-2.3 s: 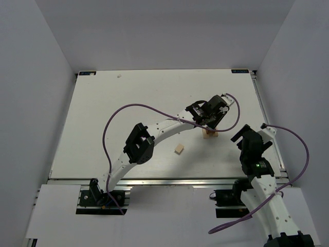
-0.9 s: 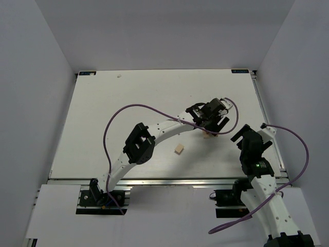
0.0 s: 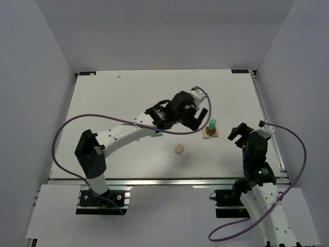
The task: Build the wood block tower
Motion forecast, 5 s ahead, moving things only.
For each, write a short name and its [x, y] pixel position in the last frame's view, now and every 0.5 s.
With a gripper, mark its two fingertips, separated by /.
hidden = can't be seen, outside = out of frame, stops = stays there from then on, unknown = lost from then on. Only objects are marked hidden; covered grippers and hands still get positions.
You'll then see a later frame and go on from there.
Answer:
flat green rectangular block: [156, 133] [156, 133] [156, 133] [156, 133] [156, 133] hidden hidden hidden [213, 118] stops
robot's left gripper: [185, 112]/[200, 122] [117, 118]/[132, 115] [110, 117]/[125, 111] [109, 118]/[125, 113] [109, 118]/[124, 112] [109, 118]/[125, 113] [110, 118]/[126, 113] [113, 119]/[128, 114] stops
robot's right gripper: [234, 128]/[249, 135] [188, 128]/[202, 120] [157, 141]/[160, 125] [154, 142]/[154, 127] [155, 142]/[155, 129] [155, 137]/[155, 132] [161, 126]/[161, 120] [199, 111]/[199, 105] [213, 119]/[212, 113] [211, 122]/[211, 116] [212, 123]/[211, 118]

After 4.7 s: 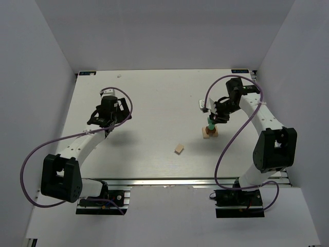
robot's left gripper: [112, 118]/[128, 113] [113, 117]/[128, 113] [113, 116]/[128, 112] [113, 115]/[129, 111] [113, 115]/[128, 111] [113, 115]/[129, 111] [113, 115]/[129, 111] [113, 115]/[129, 111] [111, 114]/[127, 110] [114, 119]/[129, 115] [149, 131]/[164, 134]
robot's right gripper: [212, 123]/[211, 118] [212, 123]/[211, 118] [212, 122]/[211, 117] [212, 122]/[211, 117] [211, 121]/[211, 116] [211, 122]/[210, 117] [212, 124]/[210, 116] [212, 127]/[210, 113] [204, 122]/[200, 106] [178, 130]/[173, 115] [187, 108]/[203, 100]

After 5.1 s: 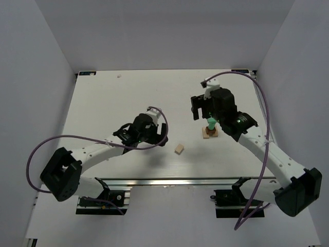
small natural wood block: [179, 149] hidden hidden hidden [185, 133] [186, 136] [186, 140] [186, 140] [183, 143] stops
robot's left gripper: [153, 134]/[167, 139] [173, 143]/[186, 152] [177, 145]/[183, 150] [179, 145]/[183, 149] [187, 127]/[190, 131] [186, 134]/[187, 140] [187, 138]/[187, 144] [187, 138]/[187, 144] [185, 140]/[185, 147] stops
robot's right gripper: [192, 109]/[208, 103] [214, 114]/[232, 115] [215, 118]/[232, 119] [211, 120]/[227, 119] [193, 133]/[202, 122] [192, 145]/[195, 128] [189, 149]/[189, 132] [185, 146]/[186, 133] [186, 144]/[185, 133] [186, 146]/[185, 134] [184, 145]/[183, 135]

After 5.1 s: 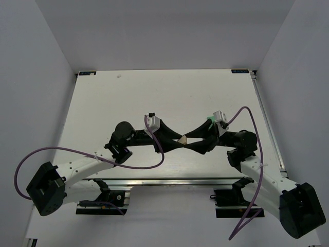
small natural wood block: [182, 140] [181, 138] [182, 135] [184, 130] [182, 142] [184, 143] hidden hidden hidden hidden hidden
robot's left gripper: [184, 138]/[184, 145] [183, 136]/[183, 142] [176, 127]/[181, 144] [147, 110]/[162, 119] [129, 103]/[147, 101] [123, 107]/[140, 104] [121, 108]/[138, 103] [122, 109]/[139, 105] stops
robot's right gripper: [184, 144]/[183, 135] [183, 142]/[182, 136] [182, 129]/[183, 123] [183, 131]/[187, 127] [184, 146]/[188, 143] [180, 143]/[184, 139] [178, 146]/[185, 140] [179, 144]/[185, 139] [181, 145]/[185, 142] [181, 145]/[185, 142] [181, 140]/[187, 140]

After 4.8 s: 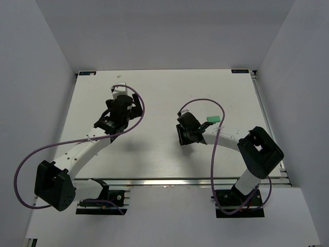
robot's right gripper: [181, 142]/[186, 140] [176, 141]/[190, 140] [168, 144]/[182, 142] [165, 142]/[177, 133] [174, 141]/[182, 129] [174, 139]/[180, 130] [174, 141]/[179, 133] [176, 139]/[179, 135] [175, 117]/[176, 112] [207, 101]/[208, 95] [215, 118]/[214, 112]

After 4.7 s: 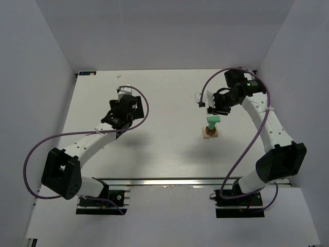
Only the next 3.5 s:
robot's left gripper: [121, 112]/[138, 110] [122, 113]/[138, 111] [123, 112]/[139, 111] [123, 113]/[139, 111] [123, 113]/[139, 111] [124, 113]/[140, 111] [124, 113]/[140, 111] [114, 107]/[130, 102]
robot's right gripper: [213, 114]/[212, 108] [215, 120]/[214, 114] [216, 121]/[215, 115] [215, 120]/[215, 115] [215, 121]/[214, 116] [215, 122]/[214, 114] [216, 122]/[215, 109] [234, 85]/[250, 75]

